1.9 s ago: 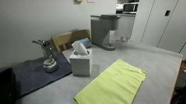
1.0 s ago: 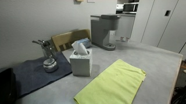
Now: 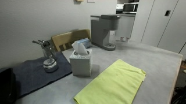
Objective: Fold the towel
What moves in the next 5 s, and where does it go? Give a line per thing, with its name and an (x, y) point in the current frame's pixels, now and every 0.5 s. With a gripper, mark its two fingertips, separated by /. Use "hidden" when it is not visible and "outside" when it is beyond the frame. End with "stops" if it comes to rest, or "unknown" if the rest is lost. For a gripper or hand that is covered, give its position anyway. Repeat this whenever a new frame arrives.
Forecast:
gripper: outside outside (183, 41)/(184, 50) (180, 44)/(182, 53) (174, 50)/(174, 59) (163, 58)/(163, 67) (151, 57)/(149, 65) (135, 58)/(129, 64) (134, 59)/(129, 65) (134, 61)/(128, 67) (133, 61)/(127, 67)

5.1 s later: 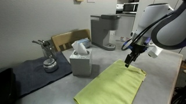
yellow-green towel: (113, 86) (113, 86) (113, 86) (113, 86) (113, 86) (113, 86) (113, 86) (113, 86) (113, 86) (116, 84) (119, 80)
gripper: (133, 61)/(127, 67) (131, 63)/(127, 66) (130, 64)/(128, 66) (131, 63)/(126, 68) (132, 63)/(127, 66) (132, 62)/(127, 66) (130, 63)/(125, 67) (128, 64)/(125, 67) (127, 65)/(126, 66) (127, 65)/(127, 65) (133, 61)/(132, 61)

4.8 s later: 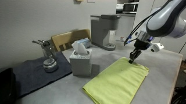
yellow-green towel: (117, 82) (122, 77) (125, 74) (124, 74) (121, 74) (119, 74) (119, 75) (118, 75) (118, 75) (118, 76) (118, 77)
gripper: (130, 63)/(130, 63) (135, 58)/(135, 58) (136, 53)/(136, 53) (129, 51)/(128, 51) (125, 53)/(124, 53) (121, 53)/(121, 53) (120, 56)/(120, 56) (119, 58)/(119, 58) (119, 59)/(119, 59) (118, 60)/(118, 60) (121, 63)/(121, 63)

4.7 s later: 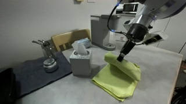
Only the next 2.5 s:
yellow-green towel: (118, 77) (117, 78) (117, 79) (116, 80) stops
gripper: (119, 61)/(119, 61) (120, 64)/(121, 64) (114, 67)/(114, 67) (112, 70)/(113, 72) (111, 71)/(112, 79) (116, 61)/(115, 71)

